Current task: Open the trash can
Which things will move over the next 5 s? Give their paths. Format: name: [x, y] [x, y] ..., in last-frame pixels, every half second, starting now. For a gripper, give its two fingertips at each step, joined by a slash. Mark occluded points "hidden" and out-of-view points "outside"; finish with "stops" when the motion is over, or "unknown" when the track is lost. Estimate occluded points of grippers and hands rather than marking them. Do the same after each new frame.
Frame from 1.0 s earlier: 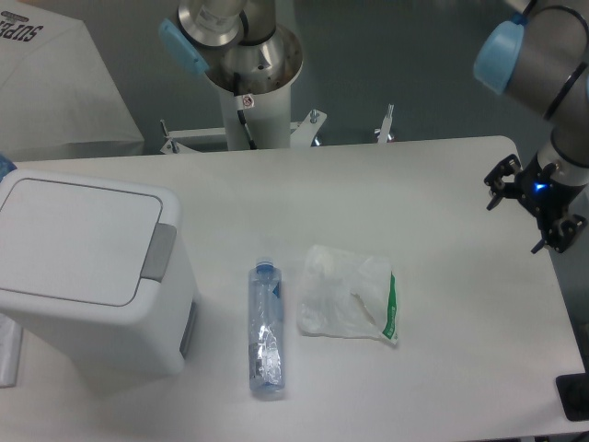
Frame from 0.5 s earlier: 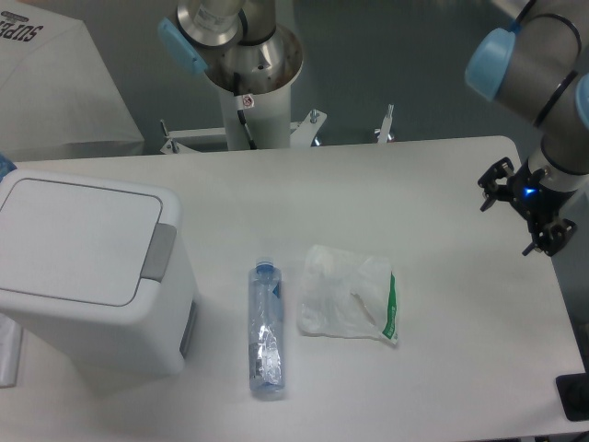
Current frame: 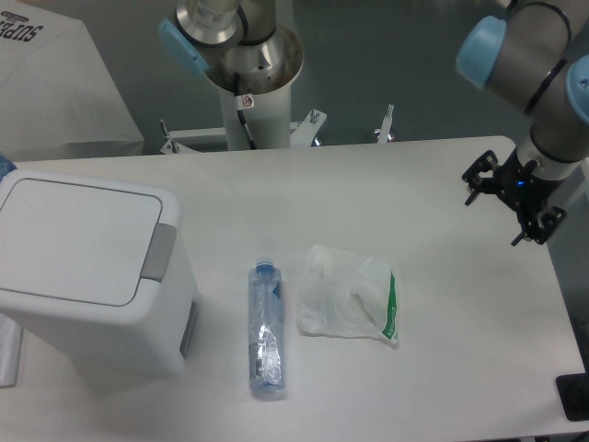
gripper: [517, 242]/[474, 204] [479, 258]/[427, 229] [420, 283]/[365, 259] [350, 288]/[290, 261] [259, 289]/[195, 256] [237, 292]/[174, 261] [234, 293]/[172, 262] [232, 287]/[169, 257] [222, 294]/[160, 263] [225, 297]/[163, 267] [232, 290]/[167, 259]

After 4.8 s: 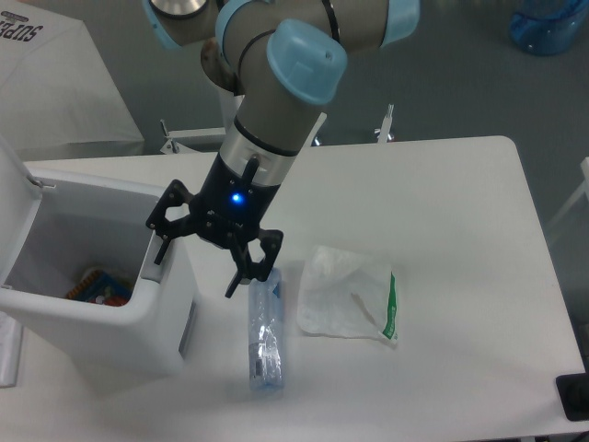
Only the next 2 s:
gripper: [225, 293]/[161, 262] [266, 290]/[200, 262] [325, 295]/[260, 276] [346, 315]/[283, 294] [359, 329]/[296, 309]

